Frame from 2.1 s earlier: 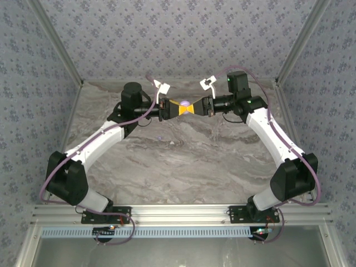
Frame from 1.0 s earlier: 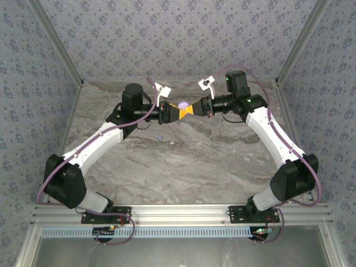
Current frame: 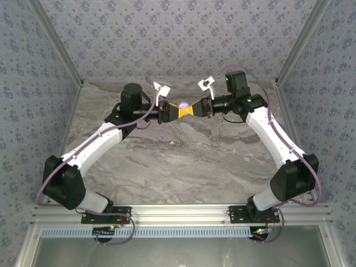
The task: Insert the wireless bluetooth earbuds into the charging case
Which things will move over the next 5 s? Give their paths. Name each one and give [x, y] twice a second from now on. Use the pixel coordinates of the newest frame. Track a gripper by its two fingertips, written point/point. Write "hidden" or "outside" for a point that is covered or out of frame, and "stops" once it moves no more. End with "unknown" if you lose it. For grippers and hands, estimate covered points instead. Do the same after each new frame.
purple charging case: [184, 107] [184, 107] [184, 114] [185, 117] [185, 117] [186, 117] [183, 117] [175, 118] [173, 118] stops
robot's left gripper: [183, 111]/[185, 112] [183, 110]/[184, 111] [183, 116]/[184, 118] [185, 118]/[186, 121] [185, 120]/[186, 122] [186, 122]/[187, 124] [182, 122]/[183, 124] [174, 121]/[175, 123] [171, 122]/[173, 124] stops
robot's right gripper: [187, 111]/[188, 110] [186, 112]/[190, 110] [189, 115]/[194, 112] [188, 117]/[193, 113] [189, 116]/[195, 112] [189, 114]/[196, 110] [195, 107]/[204, 106] [192, 108]/[200, 109] [182, 110]/[188, 110] [178, 108]/[183, 109] [177, 108]/[182, 110]

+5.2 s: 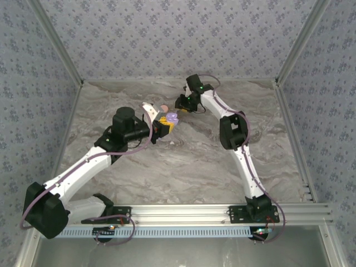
purple earbud: [178, 111] [178, 111] [178, 113] [187, 122] hidden hidden hidden hidden hidden hidden hidden
robot's right gripper: [177, 108]/[182, 110] [178, 108]/[181, 109] [179, 109]/[180, 110] [188, 119]/[189, 120] [194, 130]/[196, 130] stops

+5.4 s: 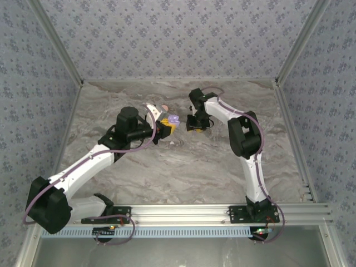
purple charging case: [174, 121] [174, 121] [174, 120] [174, 120] [174, 120] [176, 120] [178, 118] [179, 117] [180, 115] [182, 112] [183, 112]
purple earbud: hidden hidden hidden hidden hidden [198, 132] [202, 128] [199, 117] [193, 108] [187, 104] [185, 104]
robot's left gripper: [172, 124]/[174, 126] [172, 124]/[174, 126] [172, 124]/[174, 126] [172, 124]/[174, 126] [173, 124]/[174, 125] [175, 124]/[176, 126] [177, 122]/[179, 123] [178, 121]/[179, 122] [180, 118]/[181, 119] [182, 116]/[184, 116] [183, 116]/[185, 117]
robot's right gripper: [190, 131]/[196, 131] [191, 130]/[196, 130] [191, 131]/[195, 130] [192, 131]/[195, 131] [194, 131]/[196, 131] [200, 130]/[202, 130] [202, 125]/[204, 125] [199, 114]/[201, 115] [194, 103]/[195, 104] [186, 100]/[187, 100] [185, 100]/[187, 100]

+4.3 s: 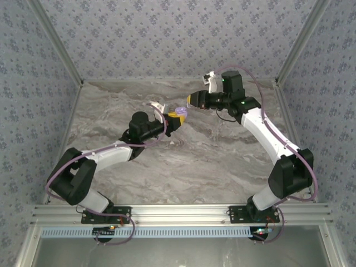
purple earbud: [187, 105] [185, 104] [185, 104] [184, 105] [184, 106] [184, 107] [185, 107] [185, 108] [184, 108] stops
robot's right gripper: [188, 100]/[189, 100] [185, 100]/[187, 100] [185, 100]/[186, 100] [184, 100]/[185, 100] [183, 101]/[185, 101] [184, 102]/[185, 102] [184, 102]/[186, 102] [185, 102]/[186, 102] [185, 104]/[187, 104] [185, 107]/[189, 107] [193, 104]/[201, 104]

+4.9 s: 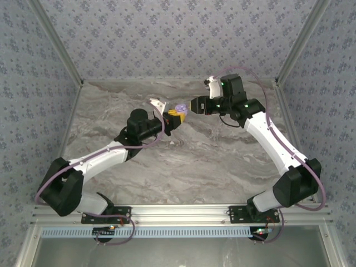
purple charging case: [181, 110] [172, 112] [164, 114] [159, 113] [159, 113] [158, 113] [158, 114] [158, 114] [161, 115] [163, 116] [163, 116]
purple earbud: [184, 109] [175, 111] [166, 113] [161, 112] [161, 112] [160, 113] [160, 113] [160, 113] [163, 114] [165, 115] [166, 115]
purple earbud: [160, 137] [160, 137] [160, 137] [160, 137] [160, 137] hidden hidden hidden hidden [193, 145] [193, 145]
robot's left gripper: [181, 113]/[183, 115] [172, 117]/[174, 118] [164, 118]/[166, 119] [159, 117]/[161, 118] [158, 118]/[160, 119] [157, 118]/[160, 119] [157, 118]/[159, 119] [157, 118]/[159, 120] [160, 119]/[162, 120] [162, 120]/[164, 121] [163, 120]/[165, 121]
robot's right gripper: [191, 105]/[198, 105] [195, 113]/[204, 112] [184, 128]/[193, 128] [168, 132]/[175, 131] [160, 136]/[167, 135] [158, 137]/[165, 136] [160, 137]/[164, 136] [168, 139]/[171, 138] [187, 142]/[190, 141] [192, 143]/[196, 141] [192, 139]/[196, 138]

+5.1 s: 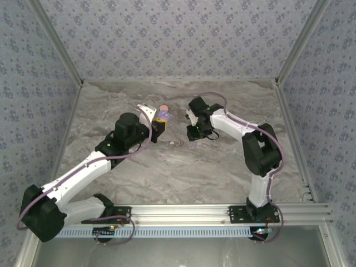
robot's right gripper: [191, 139]/[195, 138] [194, 147]/[196, 147] [197, 147]/[198, 146] [195, 143]/[196, 142] [193, 141]/[195, 140] [189, 137]/[196, 136] [186, 139]/[193, 138] stops

